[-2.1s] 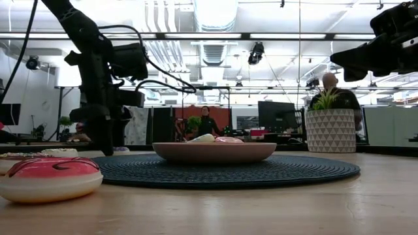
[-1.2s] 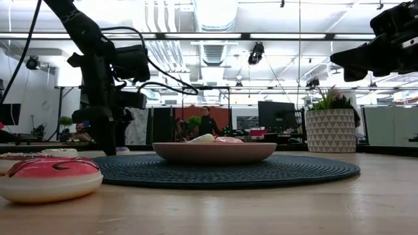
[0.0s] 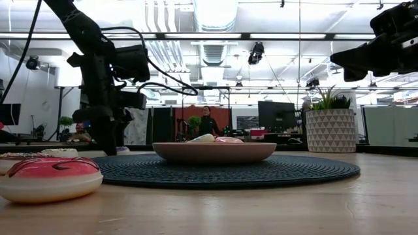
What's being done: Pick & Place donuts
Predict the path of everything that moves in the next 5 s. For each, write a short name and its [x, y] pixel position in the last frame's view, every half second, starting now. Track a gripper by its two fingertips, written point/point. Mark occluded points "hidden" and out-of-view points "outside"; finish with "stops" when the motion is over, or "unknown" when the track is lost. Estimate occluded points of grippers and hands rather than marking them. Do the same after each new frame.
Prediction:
purple frosted donut: [120, 151] [137, 132] [154, 117] [177, 112] [184, 121] [189, 126] [193, 131] [194, 135] [190, 140] [189, 142] [188, 145]
robot's left gripper: [123, 153]/[117, 157] [129, 142]/[124, 144] [158, 119]/[155, 120] [181, 114]/[179, 114] [189, 124]/[185, 124] [196, 132]/[192, 133] [200, 135]/[196, 136] [202, 136]/[198, 137] [195, 143]/[191, 145] stops

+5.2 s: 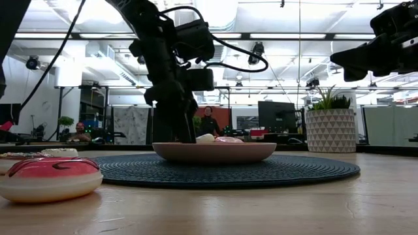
robot's left gripper: [195, 143]/[191, 144] [192, 115]/[188, 113] [190, 100]/[186, 96] [164, 92]/[157, 85] [91, 111]/[69, 106] [71, 128]/[51, 125] [71, 129]/[76, 126] [56, 135]/[75, 132] [59, 141]/[79, 138] [56, 143]/[78, 141] [53, 147]/[75, 145]

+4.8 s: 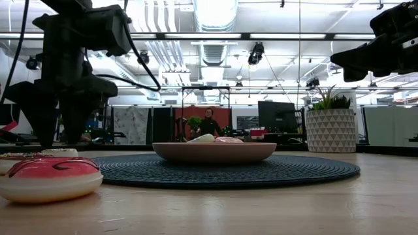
white frosted donut: [59, 155] [59, 155] [59, 155] [59, 155] [58, 155] [60, 154] [61, 153] [89, 139] [140, 120] [167, 113] [176, 114]
robot's left gripper: [55, 146]/[76, 144] [51, 152]/[72, 152] [53, 157]/[73, 158] [52, 158]/[72, 159] [53, 158]/[72, 159] [54, 158]/[71, 159] [55, 158]/[71, 159] [86, 140]/[99, 136] [142, 120]/[152, 114] [168, 121]/[176, 114] [167, 135]/[175, 129]

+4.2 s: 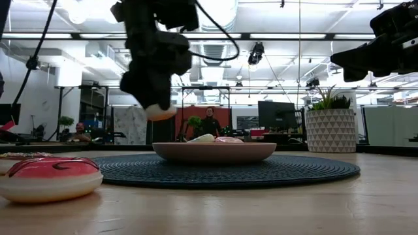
white frosted donut: [161, 112] [170, 114] [180, 115] [197, 116] [211, 131] [211, 142] [209, 147] [212, 146] [215, 146] [215, 146] [214, 149]
robot's left gripper: [160, 118]/[168, 110] [169, 127]/[176, 120] [169, 135]/[177, 129] [196, 123]/[204, 115] [211, 136]/[219, 130] [206, 151]/[214, 149] [206, 151]/[214, 149] [210, 151]/[218, 148] [214, 150]/[222, 147] stops

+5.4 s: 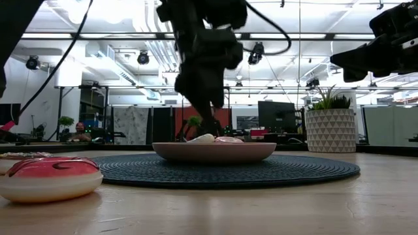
robot's left gripper: [210, 118]/[219, 110] [196, 104]/[200, 93] [162, 94]/[158, 77] [81, 98]/[50, 82] [40, 115]/outside [50, 130]/outside [56, 143]/[2, 138] [56, 146]/[5, 143] [55, 154]/[6, 155] [55, 157]/[5, 158] [54, 170]/[6, 175]

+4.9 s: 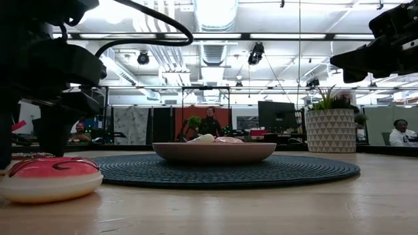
chocolate donut with sprinkles: [25, 164] [28, 163] [31, 154] [49, 140] [126, 113] [159, 116] [181, 126] [196, 133] [187, 143] [185, 146] [184, 146]
robot's left gripper: [54, 170]/[5, 174] [52, 171]/[7, 175] [46, 170]/[13, 173] [71, 140]/[44, 137] [143, 113]/[130, 108] [179, 128]/[174, 126] [194, 136]/[191, 135] [201, 136]/[199, 134] [191, 149]/[188, 149] stops

